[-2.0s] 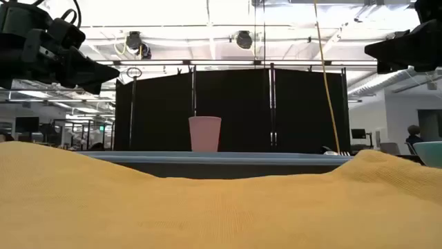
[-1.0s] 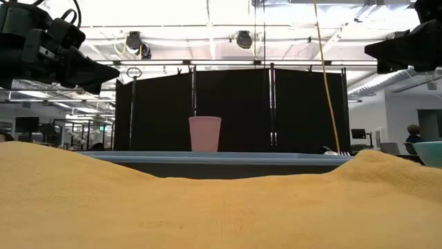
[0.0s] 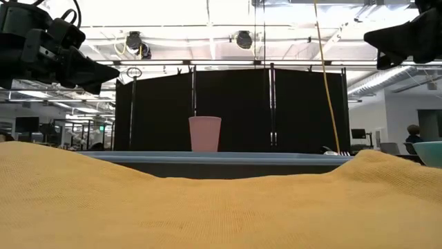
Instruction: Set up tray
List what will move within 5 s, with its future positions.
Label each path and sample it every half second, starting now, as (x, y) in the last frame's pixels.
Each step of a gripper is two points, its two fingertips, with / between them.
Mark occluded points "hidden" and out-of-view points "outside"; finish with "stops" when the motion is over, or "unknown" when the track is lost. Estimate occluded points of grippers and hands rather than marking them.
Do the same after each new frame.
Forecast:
robot's left gripper: (119, 73)/(118, 72) (119, 73)/(118, 72) (119, 73)/(118, 72) (120, 73)/(118, 72) (123, 55)/(122, 54) (123, 48)/(122, 47) stops
robot's right gripper: (363, 57)/(363, 57) (362, 47)/(362, 47) (352, 45)/(352, 45) (348, 41)/(348, 41) (329, 83)/(329, 83) (324, 81)/(324, 82) (355, 77)/(341, 88) (440, 112)/(418, 124) outside outside outside

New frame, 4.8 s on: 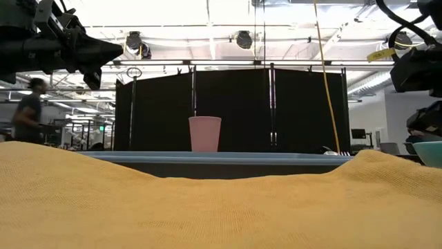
teal plate: (441, 156) (441, 139) (441, 92) (430, 48) (387, 39) (322, 53) (255, 77) (198, 101) (193, 120) (189, 138) (186, 147)
robot's right gripper: outside outside outside (402, 116)/(402, 116) (333, 92)/(333, 92) (279, 92)/(279, 92) (242, 101)/(242, 101) (221, 118)/(221, 118) (222, 127)/(222, 127) (222, 134)/(222, 134) (223, 151)/(223, 151)

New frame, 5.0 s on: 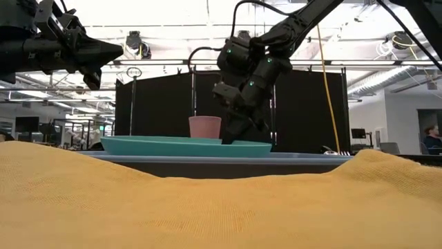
robot's left gripper: (123, 51)/(122, 49) (123, 52)/(122, 50) (123, 53)/(122, 51) (123, 53)/(122, 51) (123, 53)/(122, 51) (123, 53)/(122, 51) (124, 54)/(122, 52) (123, 54)/(122, 52) (123, 60)/(122, 58) stops
robot's right gripper: (223, 151)/(223, 151) (224, 151)/(224, 151) (224, 151)/(224, 151) (223, 151)/(223, 151) (223, 151)/(224, 151) (222, 151)/(223, 151) (217, 148)/(221, 151) (214, 146)/(218, 149) (205, 140)/(208, 142) (194, 120)/(195, 122) (173, 58)/(164, 61)

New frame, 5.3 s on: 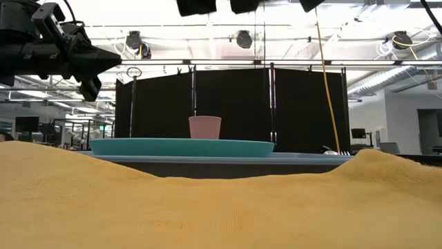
robot's left gripper: (122, 61)/(121, 58) (122, 61)/(121, 58) (123, 61)/(122, 58) (117, 33)/(115, 30) (104, 42)/(103, 39) (34, 10)/(27, 4) (29, 48)/(22, 40) outside outside outside outside

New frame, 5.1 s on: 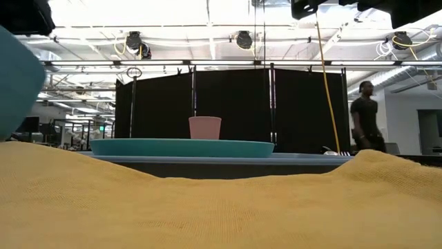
blue bowl: (0, 82) (59, 61) (117, 40) (146, 71) (172, 99) (187, 112) (187, 121) stops
robot's left gripper: outside (56, 59)/(55, 58) (130, 73)/(130, 72) (149, 93)/(149, 93) (162, 118)/(163, 117) (174, 126)/(175, 126) (175, 127)/(176, 126) (175, 126)/(176, 125) (172, 127)/(176, 124) (175, 103)/(180, 97) (163, 44)/(167, 37)
robot's right gripper: outside outside outside outside outside outside outside outside outside outside (277, 6)/(269, 13)

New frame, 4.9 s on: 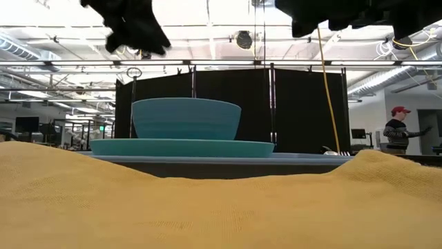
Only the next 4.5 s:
robot's left gripper: (167, 52)/(171, 45) (138, 29)/(142, 21) (119, 32)/(122, 21) (112, 29)/(114, 17) (98, 16)/(98, 2) stops
robot's right gripper: (279, 3)/(271, 10) (272, 22)/(265, 28) (262, 47)/(257, 50) (228, 87)/(225, 86) (209, 101)/(208, 100) (214, 113)/(213, 112) (213, 112)/(212, 111) (212, 121)/(211, 120) (211, 127)/(210, 126) (213, 119)/(213, 119)

